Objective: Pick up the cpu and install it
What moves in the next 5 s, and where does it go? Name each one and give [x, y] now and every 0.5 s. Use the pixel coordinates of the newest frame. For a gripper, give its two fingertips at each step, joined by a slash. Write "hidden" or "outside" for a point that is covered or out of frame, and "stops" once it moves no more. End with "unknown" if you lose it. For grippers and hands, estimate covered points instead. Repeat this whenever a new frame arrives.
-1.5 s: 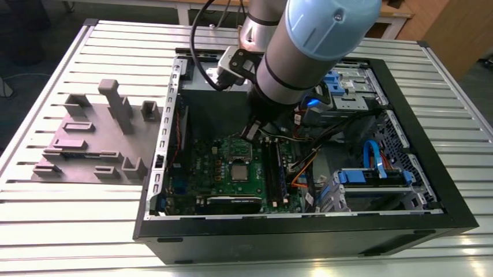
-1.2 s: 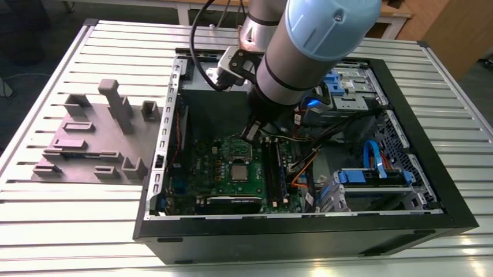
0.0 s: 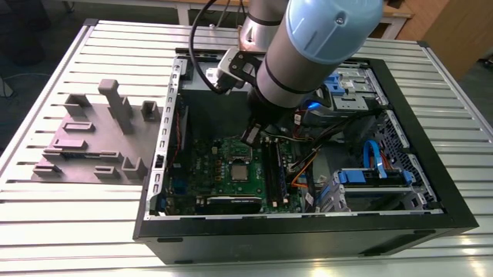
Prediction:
metal CPU socket retention frame: [240, 149] [240, 150] [240, 151] [240, 152] [240, 154] [240, 155] [240, 156] [240, 157] [240, 157] [240, 158] [240, 162]
gripper: [253, 132]/[253, 133] [253, 134]/[253, 134] [253, 135]/[253, 135] [253, 137]/[253, 137] [253, 139]/[253, 139] [254, 140]/[254, 140] stops

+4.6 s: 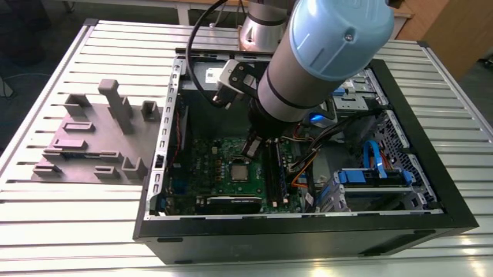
metal CPU socket retention frame: [240, 158] [240, 163] [240, 168] [240, 173] stops
gripper: [254, 143]/[254, 143] [254, 144]/[254, 144] [253, 145]/[253, 145] [249, 147]/[249, 148] [248, 152]/[248, 152] [248, 158]/[248, 158] [246, 158]/[246, 158] [244, 158]/[244, 158] stops

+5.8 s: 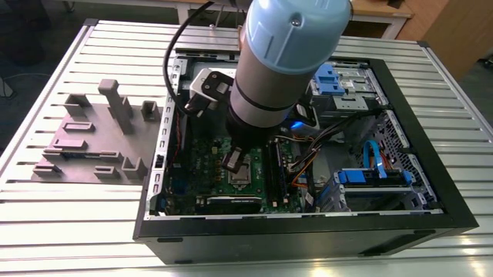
gripper: [240, 158]/[239, 158] [239, 158]/[239, 158] [238, 158]/[238, 158] [237, 158]/[237, 158] [238, 158]/[238, 158] [244, 158]/[244, 158] [252, 157]/[251, 158] [257, 153]/[257, 154] [259, 149]/[259, 149] [262, 145]/[262, 145] [263, 140]/[262, 141]

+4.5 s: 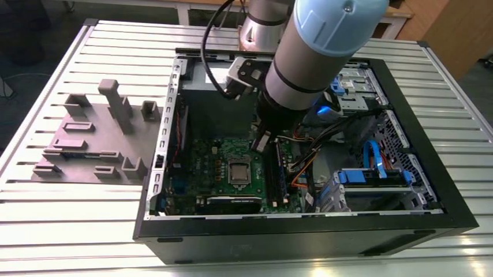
gripper: [262, 145]/[262, 145] [263, 140]/[262, 141] [265, 139]/[264, 139] [266, 137]/[265, 137] [265, 134]/[265, 134] [262, 134]/[262, 134] [260, 134]/[260, 135] [260, 137]/[260, 137] [260, 139]/[260, 139] stops

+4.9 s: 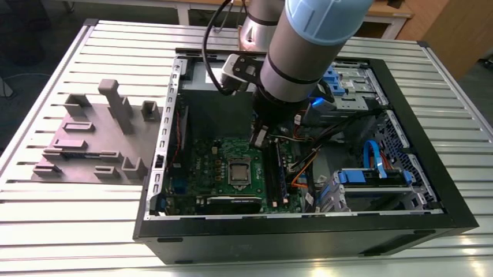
gripper: [259, 141]/[259, 142] [259, 142]/[259, 142] [258, 144]/[258, 144] [258, 146]/[258, 147] [258, 149]/[258, 149] [258, 151]/[258, 152] stops

